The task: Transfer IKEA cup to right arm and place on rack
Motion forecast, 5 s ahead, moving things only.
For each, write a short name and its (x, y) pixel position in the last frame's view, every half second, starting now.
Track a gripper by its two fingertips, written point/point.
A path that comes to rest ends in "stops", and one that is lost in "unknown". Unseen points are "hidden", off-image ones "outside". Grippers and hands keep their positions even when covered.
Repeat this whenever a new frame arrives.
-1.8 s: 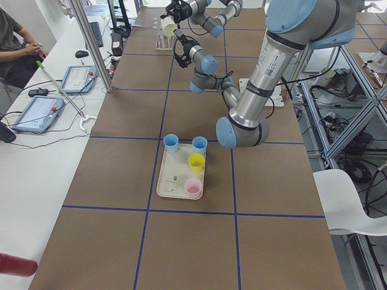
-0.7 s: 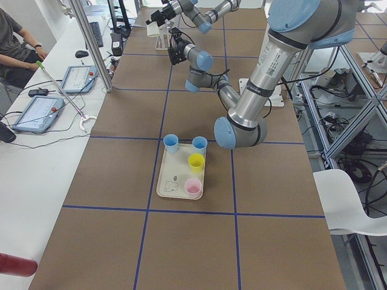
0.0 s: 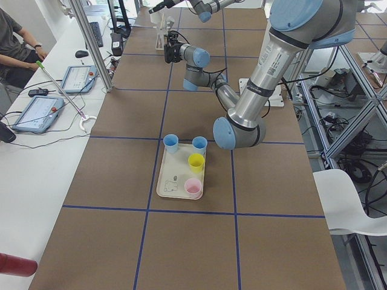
cream cup: (156, 16) (166, 17) (168, 19) (168, 21) (169, 23) (169, 24) (170, 26) stops
robot's left gripper: (167, 53)/(166, 36) (167, 56)/(166, 39) (167, 56)/(166, 40) (167, 56)/(166, 40) (167, 58)/(166, 41) (168, 59)/(166, 43) (168, 60)/(167, 43) (166, 63)/(166, 47) (163, 84)/(165, 68) (164, 115)/(171, 100) (166, 134)/(173, 121)
robot's right gripper: (150, 13)/(153, 10) (160, 10)/(163, 6) (162, 13)/(164, 9) (162, 15)/(165, 11) (162, 17)/(165, 13) (163, 19)/(165, 14) (163, 19)/(167, 13) (163, 18)/(166, 12) (161, 18)/(164, 14) (158, 21)/(161, 20) (156, 25)/(160, 25)

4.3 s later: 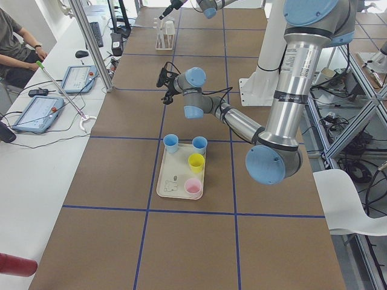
robot's left gripper: (163, 100)/(167, 85) (166, 126)/(173, 112) (165, 142)/(172, 129) (163, 148)/(170, 138) (165, 148)/(171, 138) (167, 148)/(172, 140) (169, 146)/(170, 144) (158, 143)/(159, 143) (146, 126)/(146, 125) (142, 98)/(142, 97) (148, 78)/(148, 78)
robot's right gripper: (160, 19)/(163, 17) (157, 23)/(160, 23) (157, 26)/(161, 27) (158, 27)/(162, 29) (158, 28)/(162, 29) (158, 28)/(162, 30) (157, 28)/(161, 29) (157, 28)/(161, 29) (157, 27)/(161, 29) (160, 27)/(164, 32) (164, 25)/(168, 34)

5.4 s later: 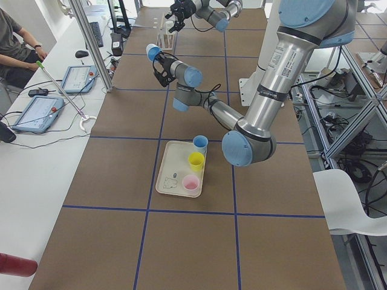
light blue cup: (154, 52) (158, 45) (162, 39) (165, 36) (166, 35) stops
robot's left gripper: (157, 60)/(156, 60) (162, 43)/(162, 43) (167, 41)/(166, 41) (169, 39)/(169, 39) (169, 38)/(169, 38) (171, 38)/(170, 38) stops
robot's right gripper: (166, 19)/(169, 32) (166, 18)/(169, 32) (166, 19)/(169, 33) (166, 21)/(169, 35) (166, 22)/(169, 36) (166, 23)/(169, 36) (165, 25)/(168, 38) (163, 27)/(166, 40) stops

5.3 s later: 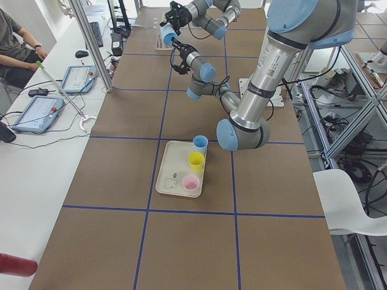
light blue cup: (169, 35) (169, 35) (169, 34) (164, 30) (160, 25) (163, 20) (166, 17) (167, 19) (169, 22) (170, 24) (170, 26)
robot's left gripper: (173, 39)/(173, 39) (173, 39)/(172, 39) (175, 41)/(170, 38) (179, 45)/(169, 37) (180, 45)/(171, 36) (180, 53)/(174, 42) (176, 69)/(172, 55) (170, 94)/(170, 77) (168, 115)/(172, 96) (169, 119)/(173, 100) (169, 119)/(173, 100)
robot's right gripper: (160, 27)/(164, 40) (161, 29)/(164, 40) (160, 29)/(163, 38) (158, 26)/(161, 35) (151, 19)/(153, 27) (154, 17)/(157, 21) (161, 13)/(163, 12) (163, 13)/(164, 10) (164, 20)/(166, 17) (165, 24)/(166, 19) (165, 25)/(166, 20)

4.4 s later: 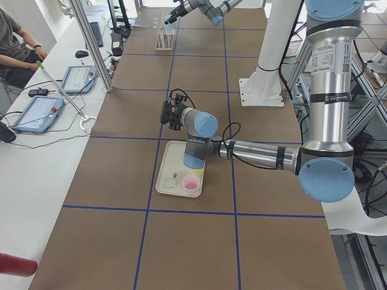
light blue cup: (170, 24) (170, 26) (170, 27) (169, 30) stops
robot's left gripper: (168, 118)/(173, 100) (169, 119)/(173, 100) (170, 121)/(174, 103) (174, 133)/(180, 115) (177, 145)/(183, 126) (182, 169)/(190, 150) (183, 188)/(191, 170) (183, 198)/(192, 181) (182, 199)/(191, 183) (182, 195)/(191, 180) (184, 196)/(192, 181)
robot's right gripper: (165, 24)/(166, 19) (165, 25)/(166, 20) (165, 28)/(166, 23) (166, 31)/(167, 25) (168, 29)/(168, 23) (171, 26)/(170, 21) (174, 23)/(173, 20) stops

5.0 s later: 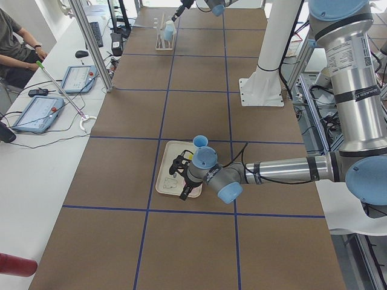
pink cup: (191, 185) (192, 185) (192, 185) (188, 183) (170, 165) (146, 142) (135, 118) (140, 95) (145, 72) (151, 56) (157, 46)
robot's left gripper: (184, 196)/(192, 181) (185, 195)/(192, 184) (188, 191)/(189, 189) (186, 187)/(186, 187) (164, 180)/(164, 180) (142, 151)/(142, 151) (136, 119)/(136, 118) (144, 95)/(144, 94) (152, 74)/(152, 73) (154, 59)/(153, 58) (161, 48)/(161, 47)
robot's right gripper: (173, 21)/(172, 21) (173, 21)/(172, 21) (173, 21)/(172, 20) (173, 21)/(172, 20) (172, 21)/(172, 21) (169, 21)/(170, 23) (166, 21)/(169, 26) (166, 21)/(170, 29) (165, 24)/(169, 34) (166, 25)/(170, 36) (166, 26)/(169, 38)

